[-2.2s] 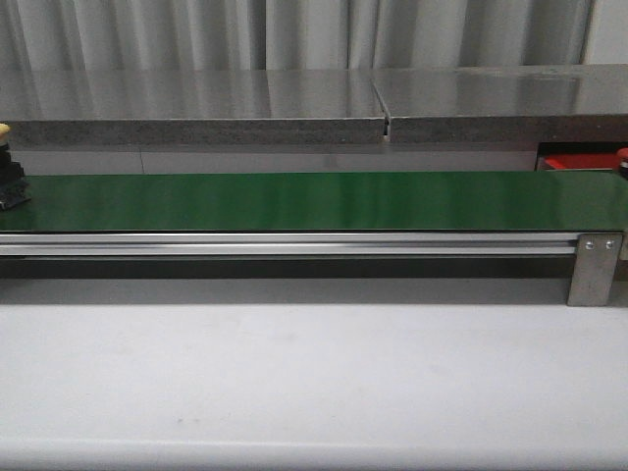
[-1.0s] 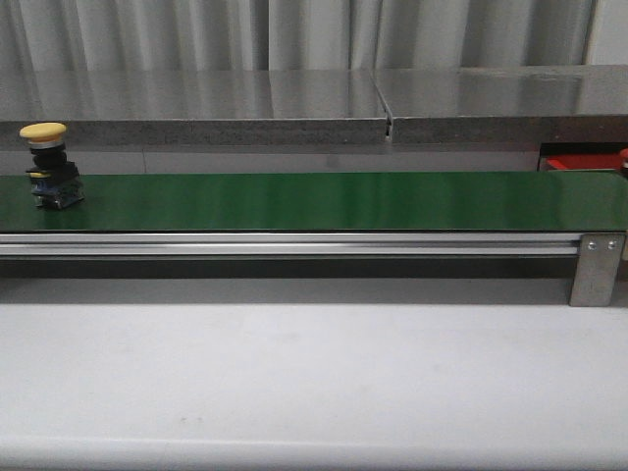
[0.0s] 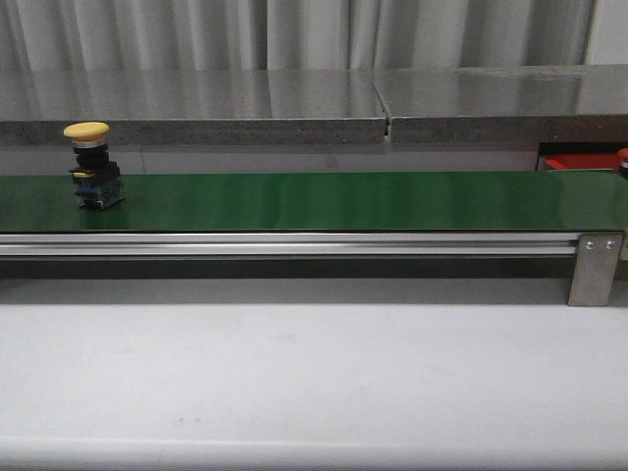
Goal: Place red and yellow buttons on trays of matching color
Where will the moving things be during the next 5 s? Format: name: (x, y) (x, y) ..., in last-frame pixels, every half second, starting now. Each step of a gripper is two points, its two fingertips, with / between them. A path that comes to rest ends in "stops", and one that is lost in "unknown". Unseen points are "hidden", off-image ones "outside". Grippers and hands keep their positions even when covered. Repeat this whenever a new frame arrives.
yellow push button: (93, 166) (115, 165) (132, 165) (151, 165) (173, 165) (194, 165) (215, 165) (236, 165) (257, 164) (277, 164) (297, 163)
red push button: hidden hidden hidden hidden hidden hidden hidden (16, 166) (28, 166) (49, 165) (69, 165)
robot's right gripper: outside outside outside outside outside outside outside (459, 22)/(511, 21) (337, 57)/(391, 55) (291, 107)/(344, 106) (292, 140)/(334, 138)

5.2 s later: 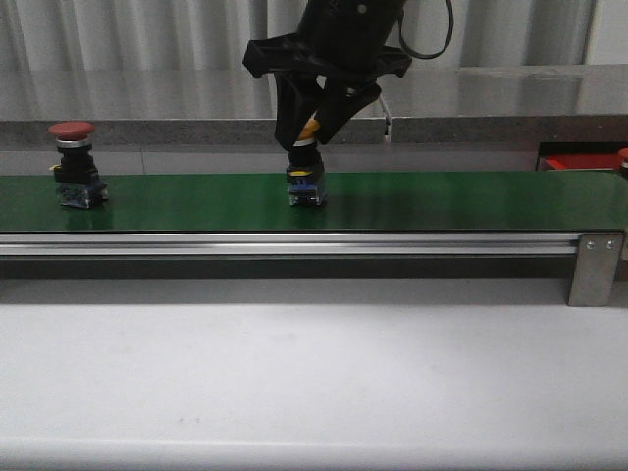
yellow push button: (305, 163) (359, 92) (412, 20) hidden hidden hidden hidden hidden hidden hidden hidden
red push button: (77, 165) (97, 165) (117, 165) (138, 165) (159, 165) (180, 165) (201, 165) (222, 165) (245, 165) (265, 164) (286, 164)
robot's right gripper: (298, 139)/(329, 138) (298, 91)/(330, 92) outside outside outside outside outside outside outside (550, 60)/(612, 71) (450, 87)/(502, 90)

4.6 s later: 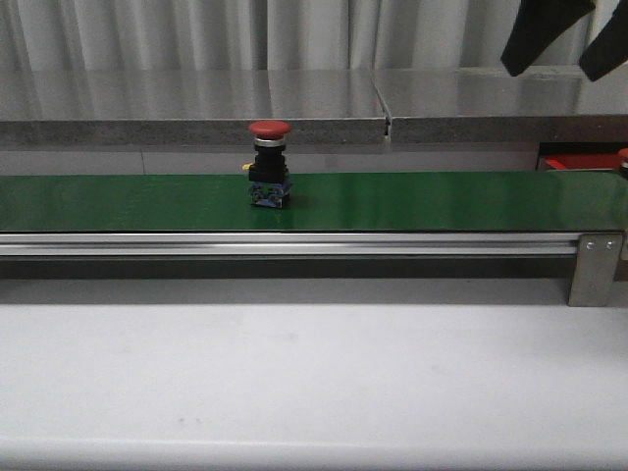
red push button: (269, 164) (290, 164) (307, 163) (323, 161) (330, 139) (432, 82) (536, 38) hidden hidden hidden hidden
robot's right gripper: (528, 66)/(589, 76) (428, 95)/(475, 97) (342, 134)/(383, 132) (326, 139)/(352, 140) (327, 136)/(352, 137) (404, 13)/(430, 22) outside outside outside outside outside

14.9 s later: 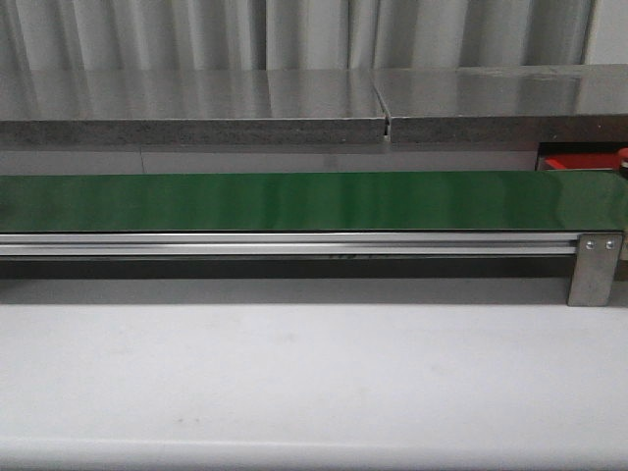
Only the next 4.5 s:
yellow push button: hidden (0, 175) (7, 175) (26, 174) (45, 174) (65, 174) (88, 174) (110, 174) (132, 174) (154, 174)

